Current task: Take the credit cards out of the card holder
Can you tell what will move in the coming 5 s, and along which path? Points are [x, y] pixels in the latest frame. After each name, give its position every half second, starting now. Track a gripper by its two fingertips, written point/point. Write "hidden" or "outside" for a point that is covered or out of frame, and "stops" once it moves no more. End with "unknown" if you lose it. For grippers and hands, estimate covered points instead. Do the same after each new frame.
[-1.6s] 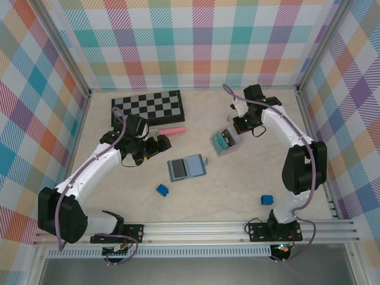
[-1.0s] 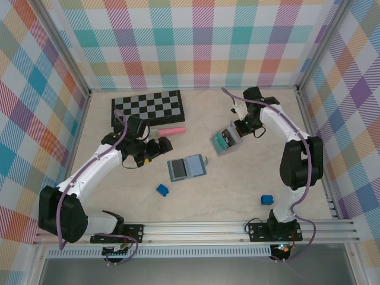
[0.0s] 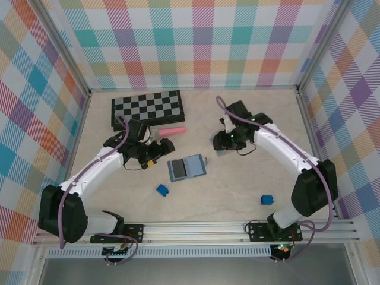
robot's left gripper: [156, 161]/[173, 151] [161, 164]/[175, 154] [172, 166]/[179, 162] [175, 168]/[178, 166] [175, 168]/[177, 166] [174, 168]/[177, 166] [174, 168]/[176, 167] [174, 168]/[176, 167] [174, 168]/[175, 167] [172, 168]/[175, 167] [171, 166]/[174, 164]
robot's right gripper: [216, 147]/[226, 147] [194, 168]/[201, 167] [193, 163]/[201, 161] [194, 164]/[200, 162] [194, 164]/[196, 164] [186, 159]/[193, 158] [185, 168]/[188, 167] stops

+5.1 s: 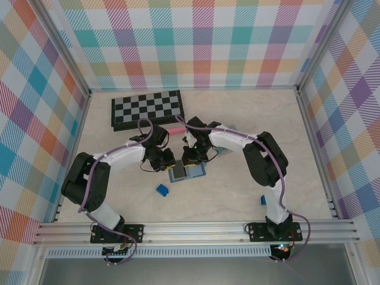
black credit card: [179, 169] [180, 168] [181, 168] [181, 168] [183, 168] [184, 167] [184, 167] [183, 167] [184, 166] [187, 163] [189, 164]
robot's right gripper: [185, 166]/[186, 166] [184, 165]/[186, 166] [185, 164]/[185, 164] [184, 164]/[186, 164] [188, 164]/[188, 164] [189, 163]/[192, 163] [187, 165]/[191, 165] [186, 165]/[188, 165] [188, 163]/[188, 163] [192, 157]/[192, 157] [192, 158]/[192, 158]

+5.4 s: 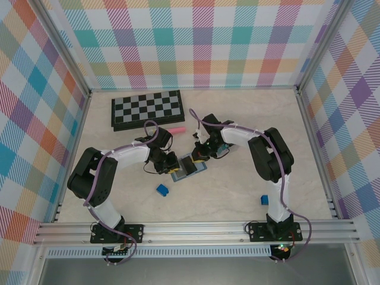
black credit card: [189, 166] [189, 166] [189, 166] [189, 166] [188, 166] [197, 158] [214, 141] [235, 125] [230, 132] hidden hidden
robot's left gripper: [176, 170]/[178, 169] [176, 170]/[178, 169] [178, 166]/[179, 165] [182, 167]/[182, 167] [181, 167]/[182, 167] [176, 165]/[185, 161] [150, 161]/[169, 152] [142, 164]/[161, 154] [144, 166]/[162, 157] [145, 168]/[163, 159] [149, 167]/[167, 157]
robot's right gripper: [193, 161]/[193, 161] [190, 163]/[194, 163] [190, 162]/[194, 163] [189, 163]/[193, 163] [190, 163]/[191, 163] [198, 155]/[198, 155] [217, 138]/[217, 138] [236, 121]/[236, 121] [231, 129]/[231, 129] [230, 132]/[231, 132] [229, 126]/[235, 125]

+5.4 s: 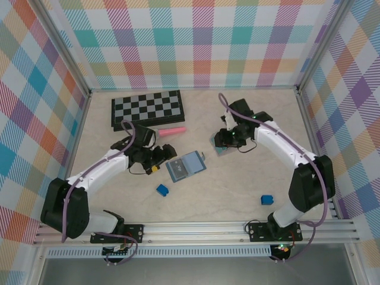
robot's left gripper: [160, 167]/[175, 157] [167, 169]/[176, 163] [164, 169]/[172, 163] [169, 173]/[174, 170] [173, 171]/[178, 168] [173, 171]/[179, 169] [174, 172]/[180, 169] [175, 172]/[181, 169] [175, 171]/[180, 169] [180, 168]/[183, 167] [175, 166]/[175, 166]
robot's right gripper: [217, 144]/[224, 144] [190, 161]/[195, 160] [189, 160]/[195, 158] [192, 167]/[200, 167] [195, 166]/[203, 166] [197, 170]/[206, 170] [197, 170]/[206, 170] [197, 170]/[206, 170] [197, 170]/[205, 170] [197, 170]/[205, 170] [192, 159]/[202, 159]

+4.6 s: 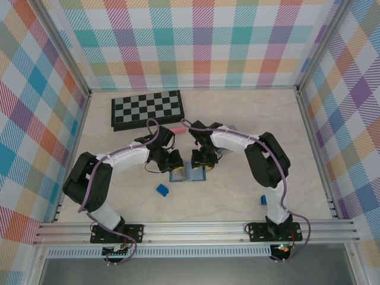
blue card holder: [188, 170] [179, 169] stops
robot's left gripper: [181, 168]/[182, 167] [173, 165]/[174, 165] [179, 166]/[189, 161] [168, 160]/[182, 148] [161, 165]/[173, 155] [169, 166]/[174, 162] [173, 170]/[176, 167] [175, 169]/[178, 167] stops
robot's right gripper: [196, 168]/[204, 168] [191, 157]/[204, 158] [198, 155]/[217, 156] [196, 154]/[211, 155] [187, 158]/[190, 158] [191, 165]/[192, 164] stops

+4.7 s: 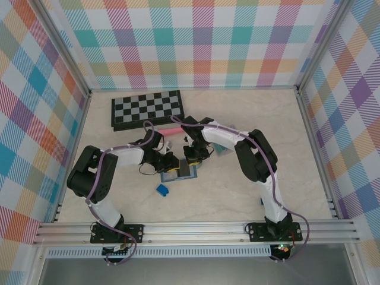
black credit card: [183, 168] [183, 168] [179, 169] [176, 169] [177, 169] [178, 169] [175, 165] [169, 155] [177, 141] [179, 137] [186, 135]
robot's left gripper: [178, 168]/[180, 168] [178, 168]/[178, 168] [174, 168]/[174, 168] [171, 168]/[171, 168] [172, 167]/[172, 167] [173, 168]/[176, 167] [173, 167]/[173, 167] [165, 154]/[165, 154] [173, 139]/[173, 139] [175, 136]/[175, 136] [168, 145]/[175, 137]
robot's right gripper: [191, 164]/[192, 164] [191, 165]/[192, 164] [190, 165]/[192, 164] [186, 162]/[191, 161] [184, 165]/[188, 164] [183, 165]/[185, 165] [183, 165]/[186, 165] [182, 152]/[192, 153] [181, 140]/[188, 144] [183, 136]/[184, 138] [185, 135]/[185, 135]

